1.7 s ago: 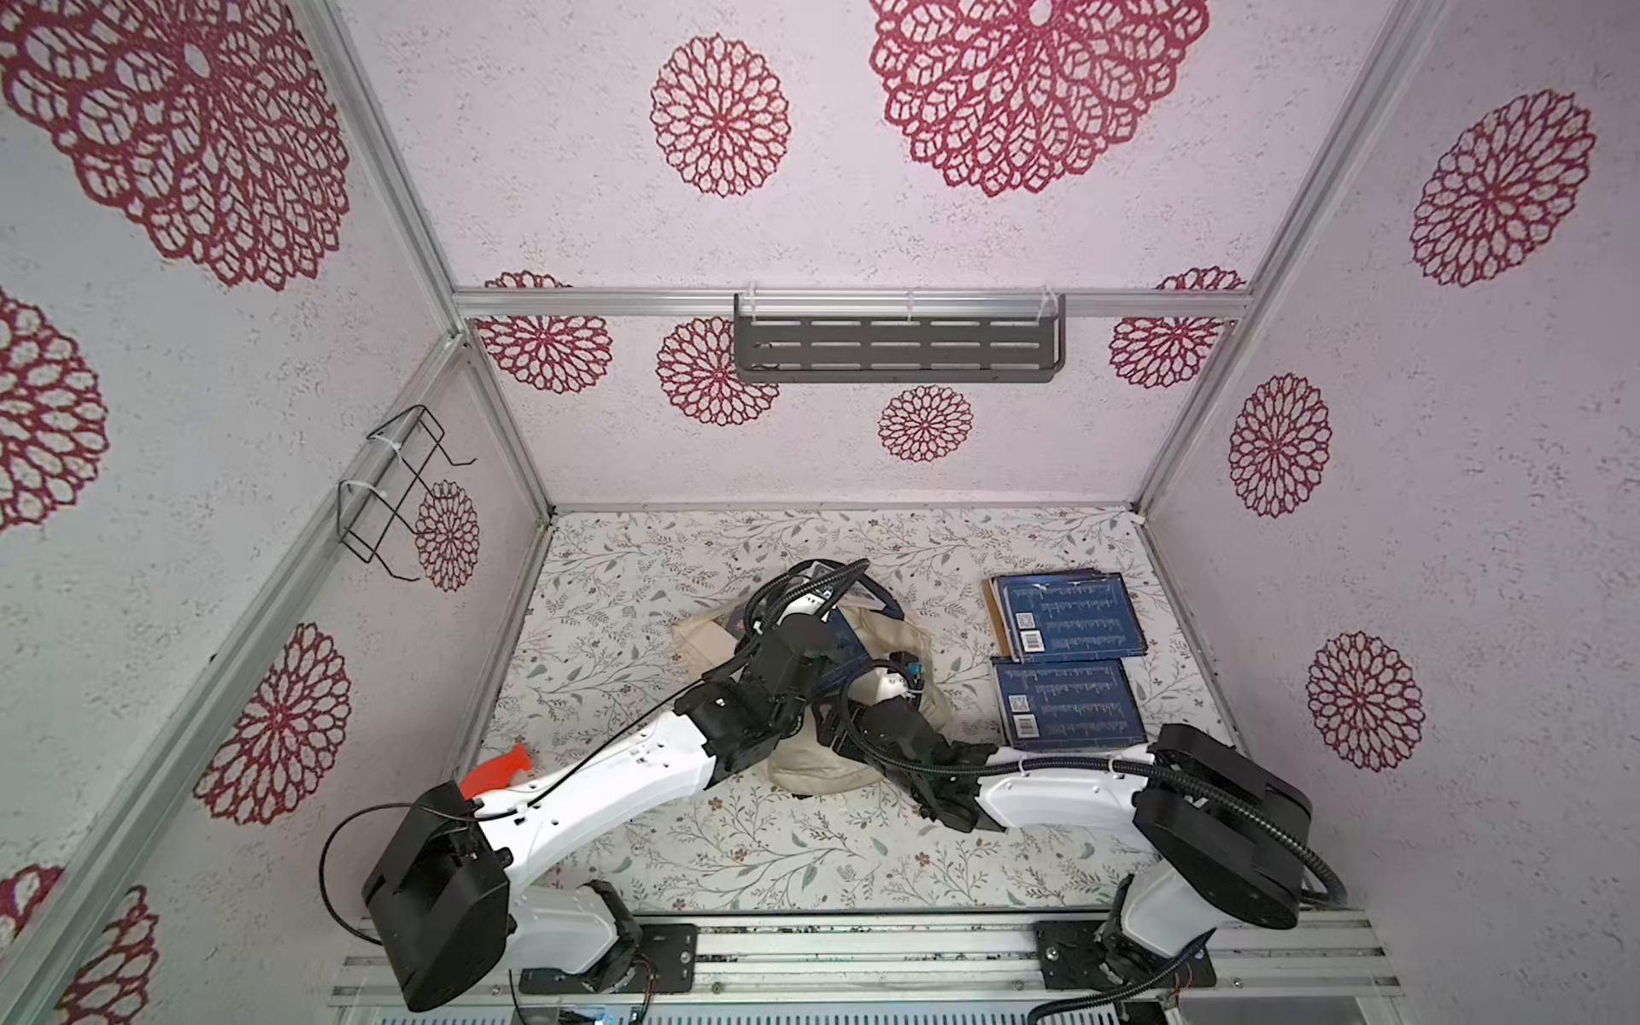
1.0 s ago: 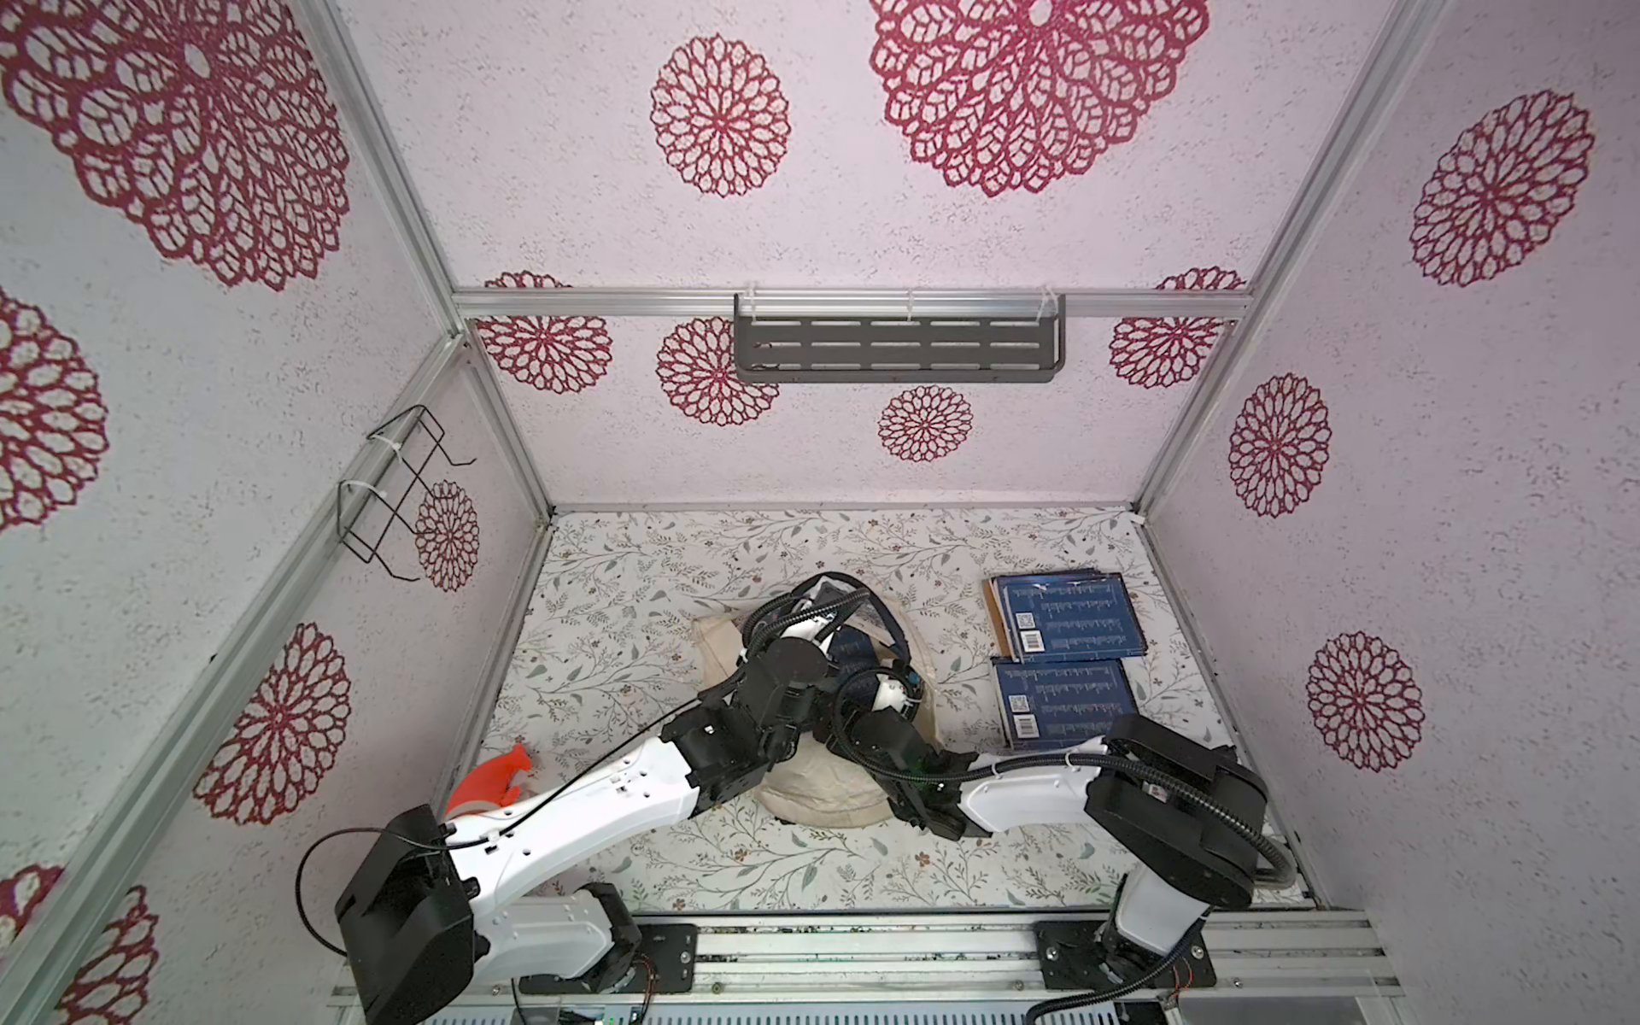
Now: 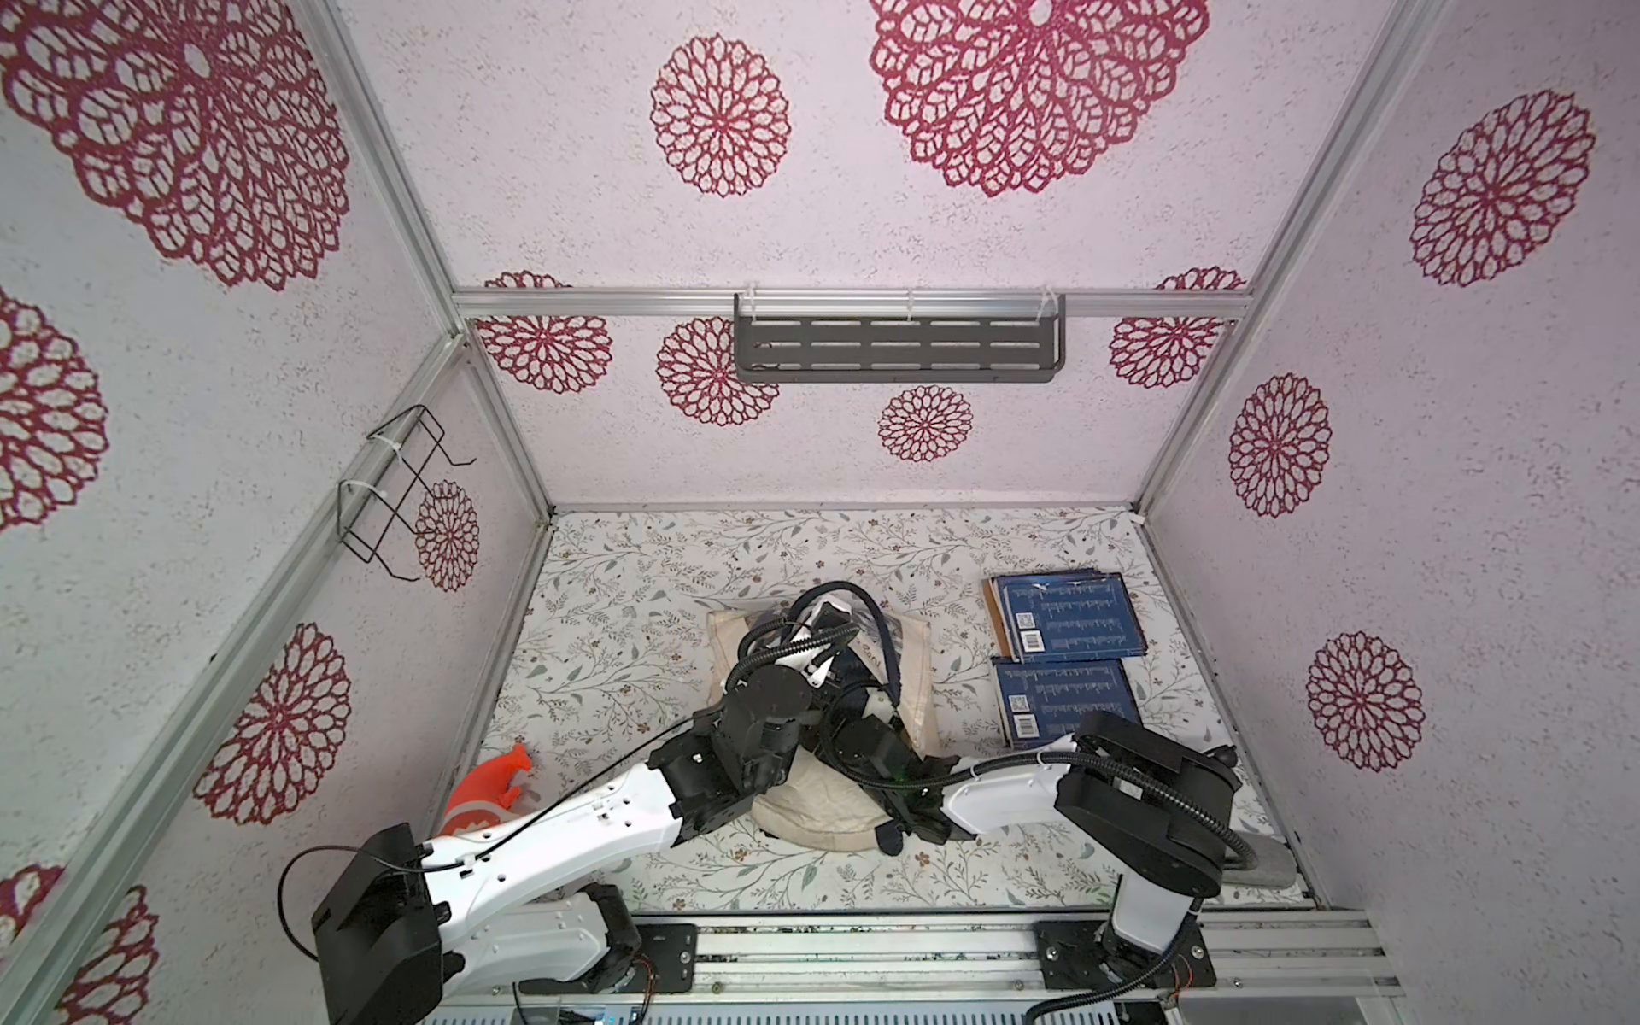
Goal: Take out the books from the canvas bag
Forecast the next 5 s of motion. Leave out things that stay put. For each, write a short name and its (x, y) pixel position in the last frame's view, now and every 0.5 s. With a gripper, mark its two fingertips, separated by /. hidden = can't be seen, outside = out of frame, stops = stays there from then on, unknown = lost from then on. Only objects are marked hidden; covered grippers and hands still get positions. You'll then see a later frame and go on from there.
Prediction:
robot's right gripper: (804, 710)/(838, 731) (815, 693)/(841, 711) (828, 673)/(855, 687) (819, 670)/(847, 684) (824, 712)/(856, 730) (825, 714)/(857, 734) (832, 716)/(866, 743) (827, 733)/(860, 762) (829, 712)/(855, 732) stops

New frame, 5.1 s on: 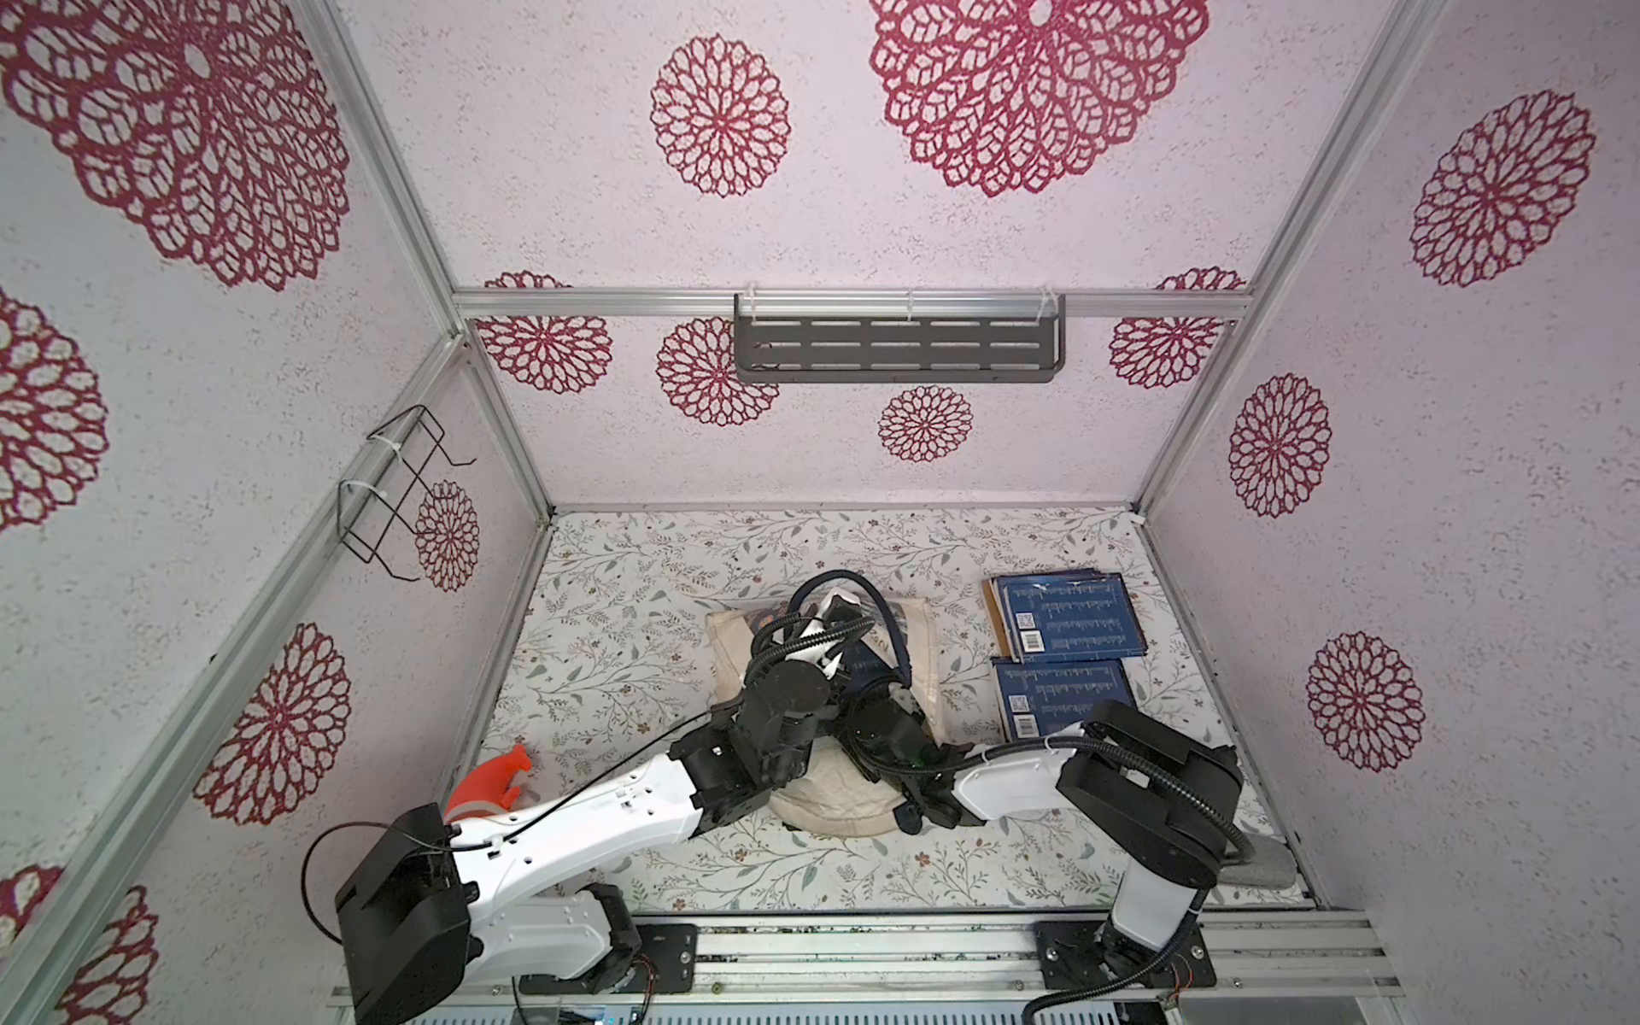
robot's right gripper: (824, 701)/(848, 732) (828, 703)/(846, 719) (840, 692)/(855, 703) (839, 684)/(857, 696) (839, 680)/(861, 694) (837, 678)/(858, 692) (841, 674)/(856, 684) (822, 646)/(843, 660) (824, 657)/(836, 665) (822, 673)/(835, 683) (837, 691)/(843, 696)

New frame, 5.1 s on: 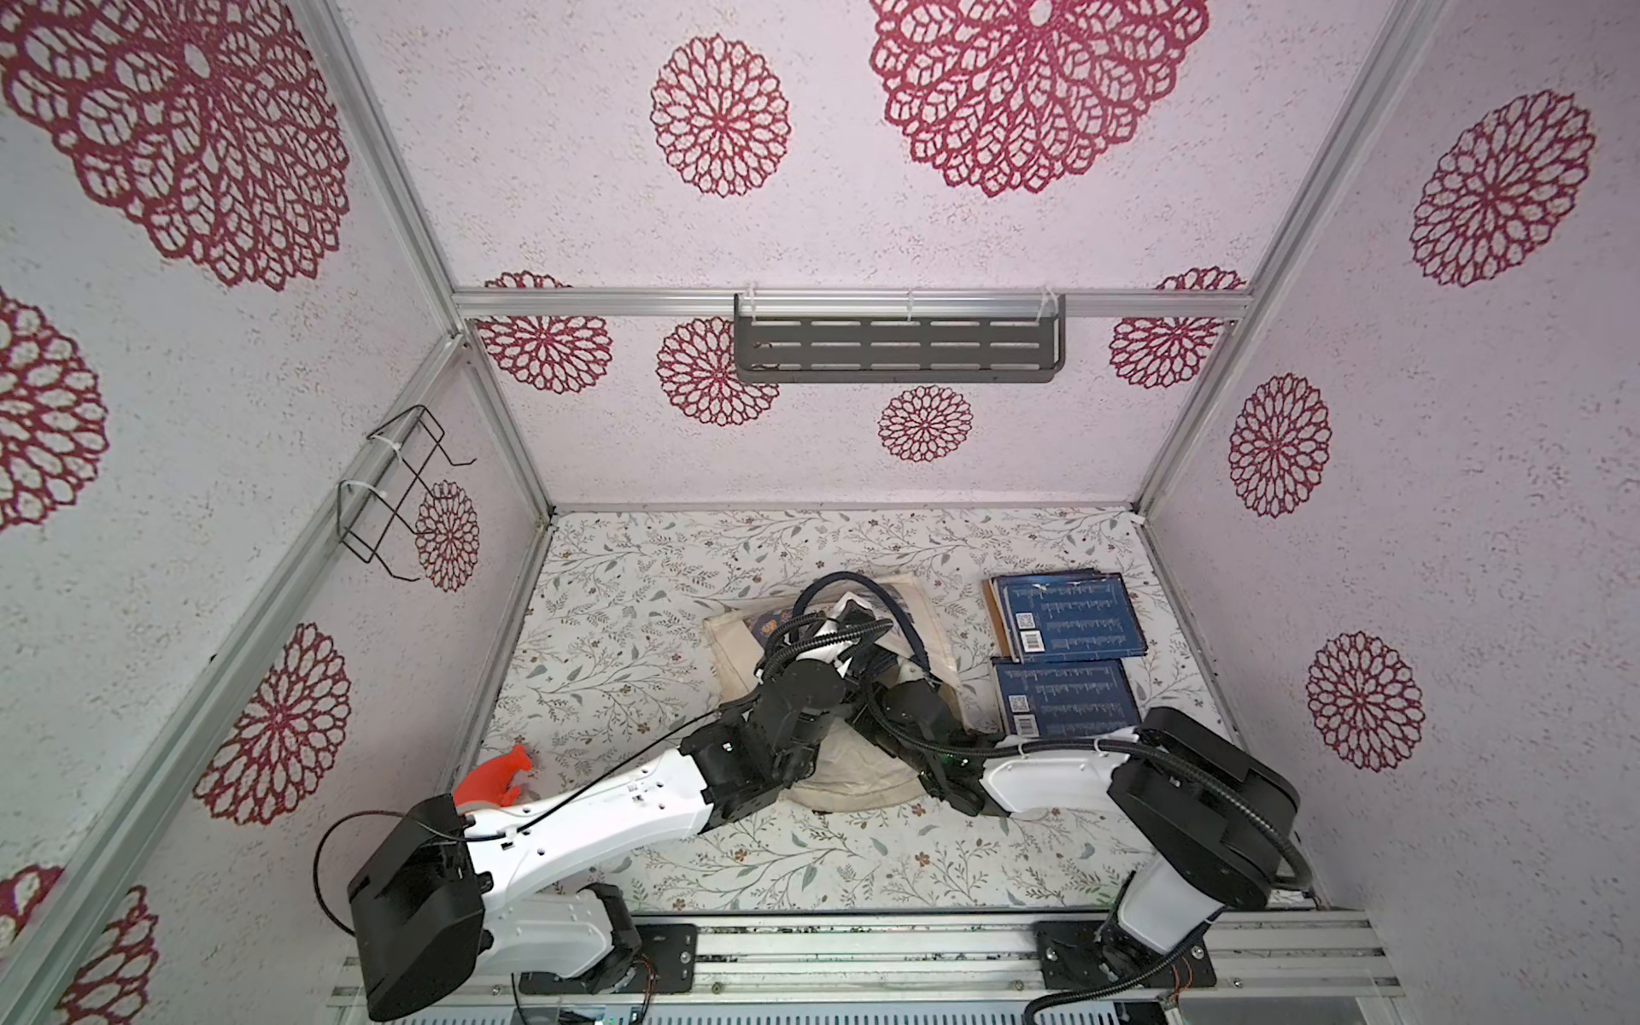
blue book with QR codes: hidden (851, 684) (851, 692) (848, 694) (850, 700) (867, 696) (911, 668) (1021, 641) (1080, 641) (1076, 674) (1074, 694)
robot's left gripper: (820, 617)/(821, 617) (823, 613)/(824, 613) (822, 614)/(822, 614) (822, 613)/(822, 614) (812, 601)/(813, 601) (799, 591)/(799, 591) (782, 586)/(783, 586) (779, 587)/(780, 588) (788, 595)/(788, 595) (795, 601)/(796, 601) (799, 603)/(800, 603)
robot's right gripper: (842, 689)/(848, 694) (856, 696)/(864, 703) (853, 717)/(870, 730) (854, 713)/(860, 718) (857, 714)/(861, 716) (876, 715)/(881, 715) (910, 704)/(915, 702) (1030, 666)/(1035, 668) (1073, 669)/(1079, 672) (1069, 689)/(1072, 693) (1072, 710)/(1073, 715)

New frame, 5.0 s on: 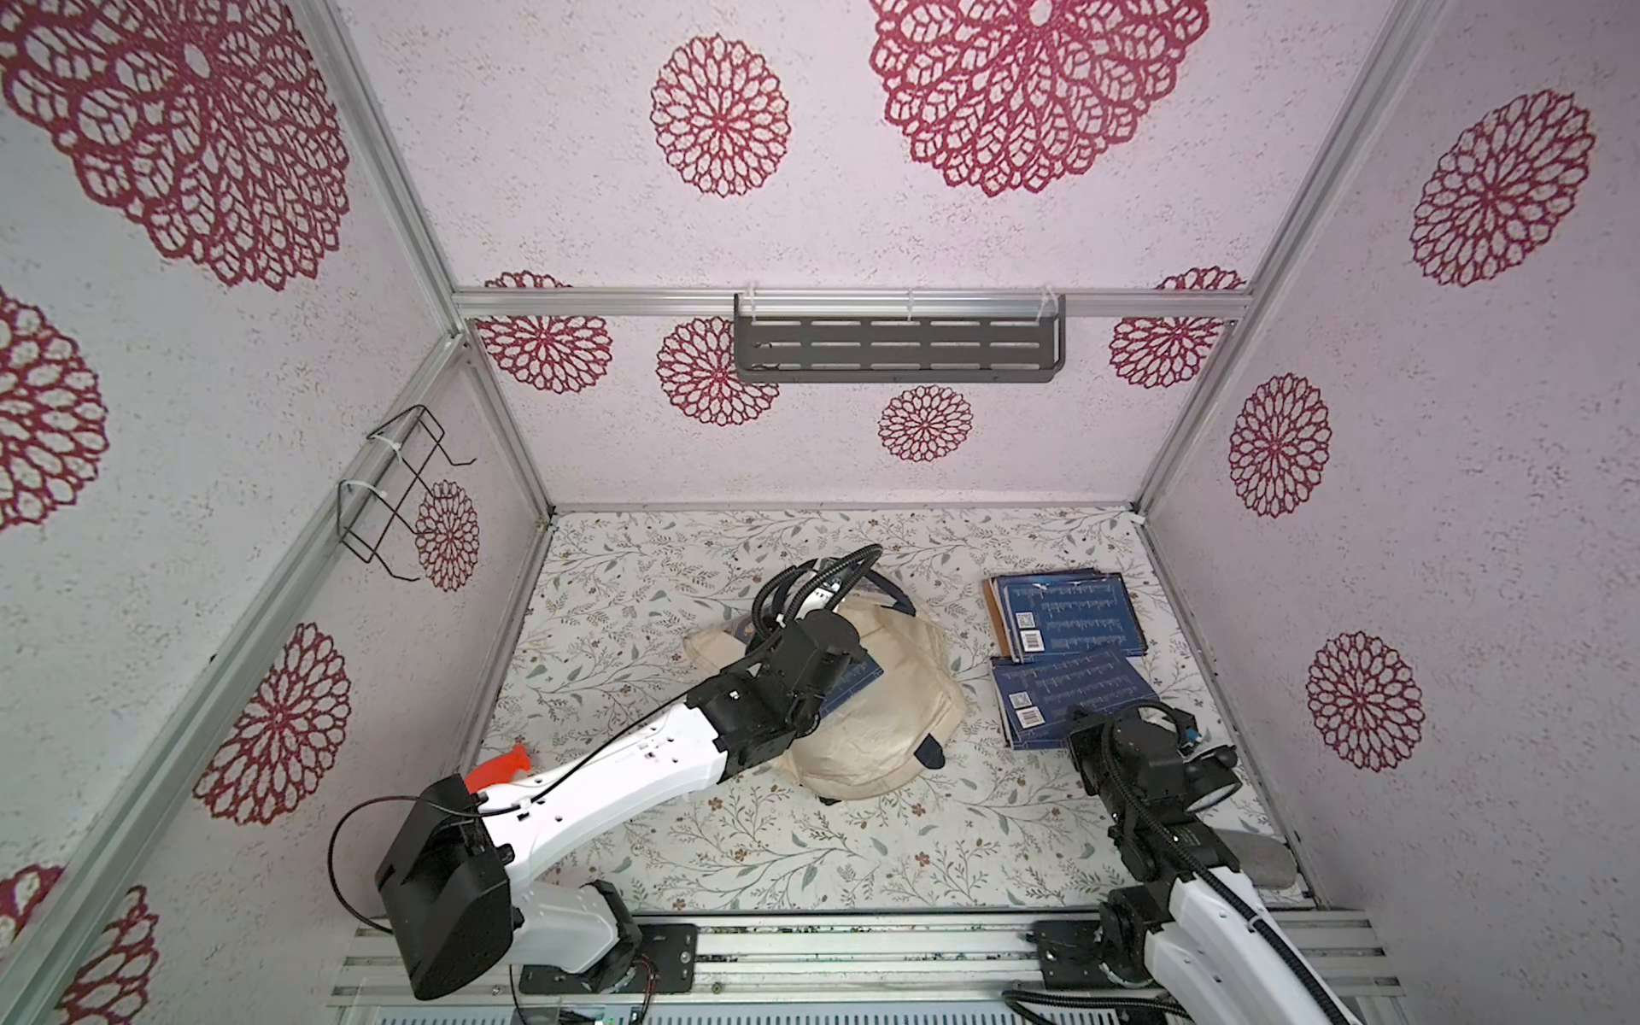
robot's right gripper: (1072, 710)/(1073, 715) (1071, 717)/(1072, 723) (1066, 707)/(1071, 743) (1063, 700)/(1077, 760) (1039, 673)/(1066, 727) (949, 676)/(987, 711) (883, 697)/(927, 717) (867, 704)/(915, 719) (885, 707)/(930, 724) (856, 717)/(906, 729) (805, 744)/(856, 757)

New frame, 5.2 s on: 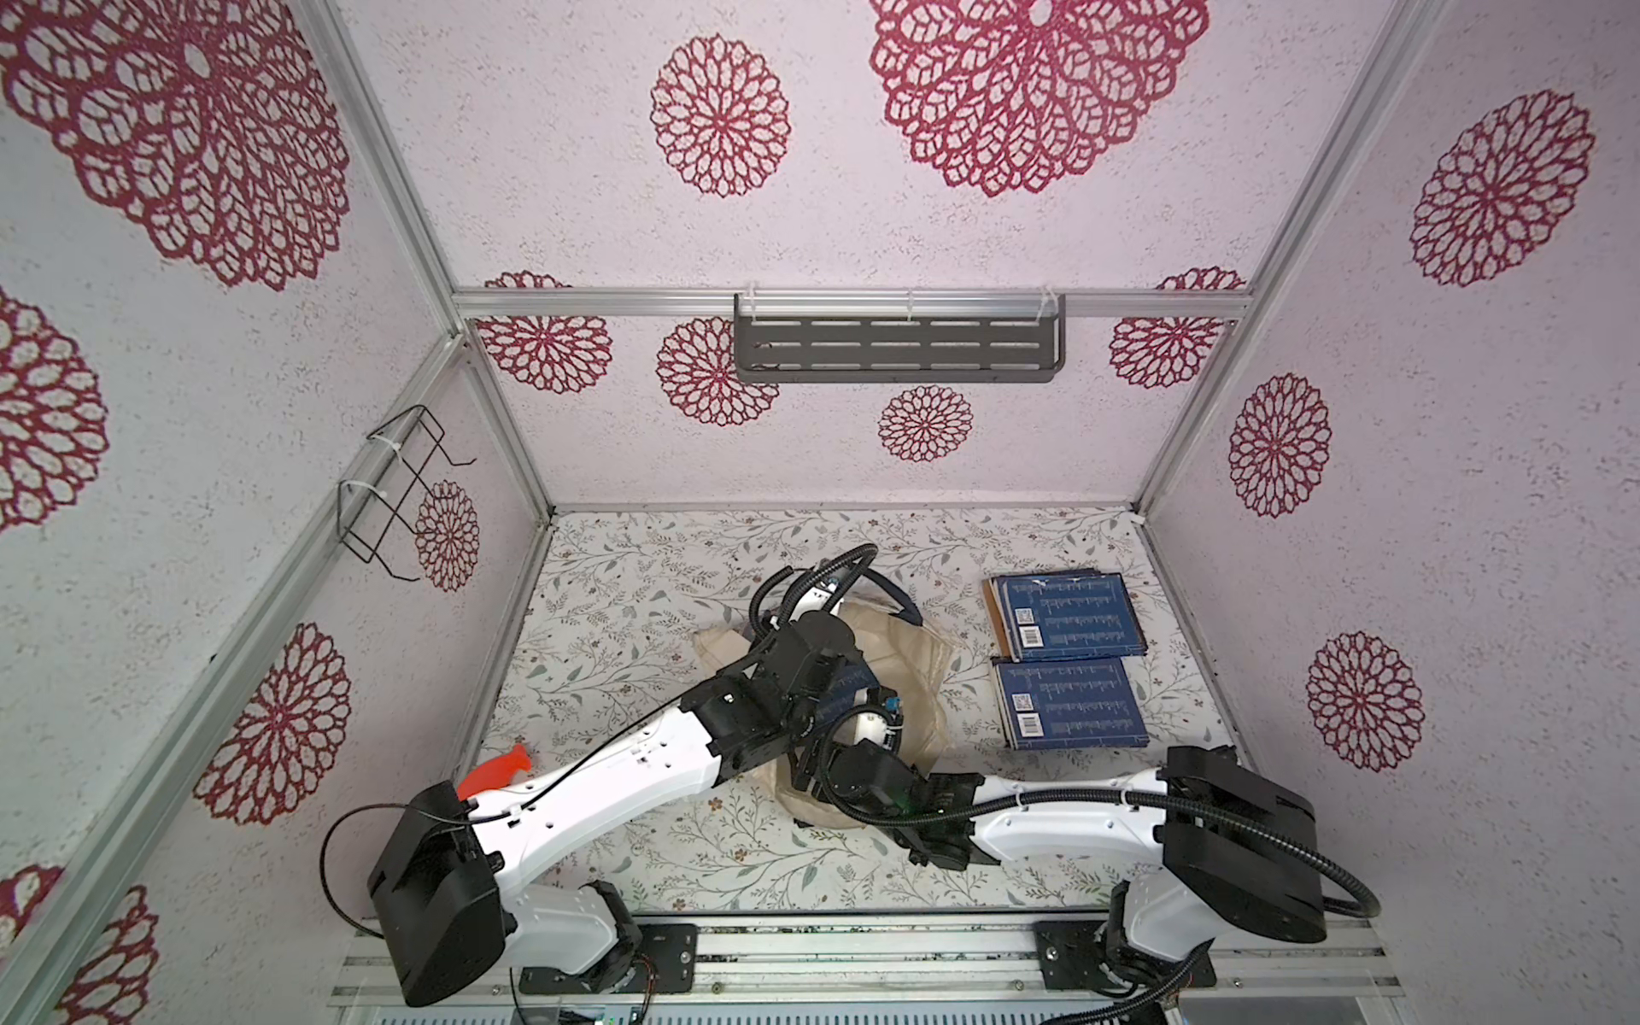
blue book with QR codes: (817, 697) (820, 693) (823, 689) (826, 689) (838, 687) hidden hidden (830, 700) (849, 689) (887, 675) (953, 680)
robot's right gripper: (790, 745)/(840, 759) (803, 722)/(847, 743) (803, 717)/(839, 742) (821, 712)/(852, 735) (838, 696)/(856, 706) (828, 681)/(832, 683) (820, 689)/(824, 690) (822, 699)/(827, 700) (842, 708)/(846, 707) (906, 687)/(910, 685) (1031, 651)/(1036, 652)

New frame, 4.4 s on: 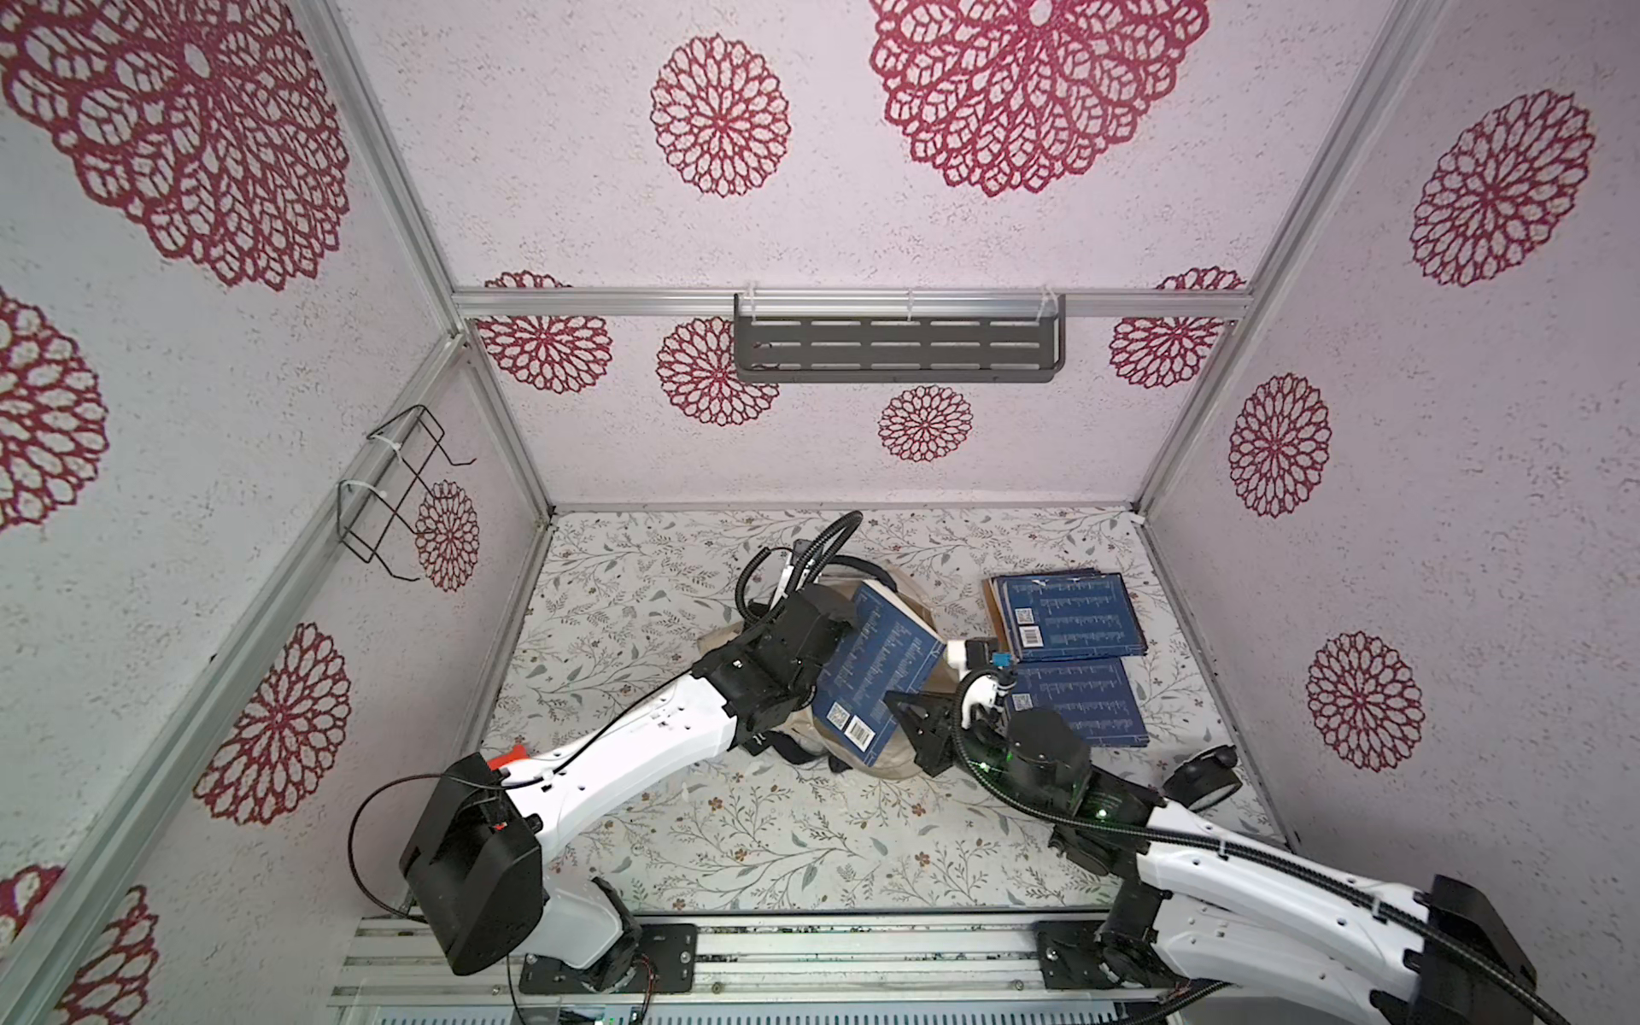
blue book with QR codes: (874, 674) (940, 679) (1005, 684) (1071, 689) stops
robot's right gripper: (887, 696)/(891, 695) (1006, 652)/(1011, 653) (1070, 677)/(1075, 681) (1073, 706)/(1076, 710) (1072, 718)/(1073, 723) (1077, 720)/(1080, 730) (1071, 706)/(1081, 739) (1065, 698)/(1087, 754) (1069, 687)/(1098, 742) (975, 687)/(1018, 723) (908, 714)/(954, 737)

